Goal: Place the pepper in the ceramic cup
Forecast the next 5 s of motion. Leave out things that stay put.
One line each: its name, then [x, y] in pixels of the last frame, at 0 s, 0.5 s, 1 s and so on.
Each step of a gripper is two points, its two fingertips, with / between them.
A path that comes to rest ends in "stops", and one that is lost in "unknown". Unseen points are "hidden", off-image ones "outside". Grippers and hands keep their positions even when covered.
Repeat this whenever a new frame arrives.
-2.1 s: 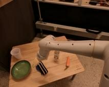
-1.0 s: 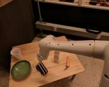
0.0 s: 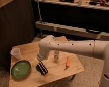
robot's right gripper: [44, 60]/[34, 67] [44, 60]/[34, 67] [45, 60]/[34, 67] [53, 56]/[40, 62] [67, 56]/[54, 59] [70, 57]/[58, 59] [70, 59]/[59, 60] [72, 59]/[61, 60] [70, 60]/[59, 62] [69, 59]/[58, 61] [76, 57]/[64, 57]

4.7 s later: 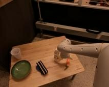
orange carrot-shaped pepper: [68, 62] [68, 62] [68, 62] [68, 62] [68, 62] [68, 62] [68, 62] [69, 61] [69, 60] [70, 58] [62, 55]
robot's right gripper: [71, 59]/[60, 60] [76, 57]/[64, 58] [74, 58]/[63, 59] [74, 59]/[63, 60] [74, 60]/[63, 60] [72, 60]/[65, 61] [69, 60]/[68, 60] [68, 61]/[67, 61] [68, 60]/[67, 60] [68, 55]/[68, 55] [65, 48]/[65, 48]

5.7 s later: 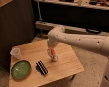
orange carrot-shaped pepper: [52, 50] [40, 52] [33, 55] [26, 53] [22, 48] [23, 46] [21, 44] [15, 40] [12, 39] [12, 41] [12, 43]
small white bottle: [52, 55] [42, 58] stops
robot's right gripper: [47, 48]/[46, 49] [36, 51]/[35, 51] [29, 53]/[29, 54] [20, 52]/[19, 53] [20, 44]/[19, 44] [20, 43]/[19, 44] [20, 43]/[20, 43] [13, 38]/[12, 39] [9, 37]/[9, 38] [9, 39]/[8, 40] [10, 42]/[9, 43]

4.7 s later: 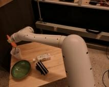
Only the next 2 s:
orange carrot-shaped pepper: [12, 42] [12, 44] [12, 45] [12, 45] [13, 44]
robot's right gripper: [9, 41]/[9, 41] [10, 43]/[9, 43] [9, 44]/[9, 44] [10, 44]/[9, 45] [11, 43]/[10, 43]

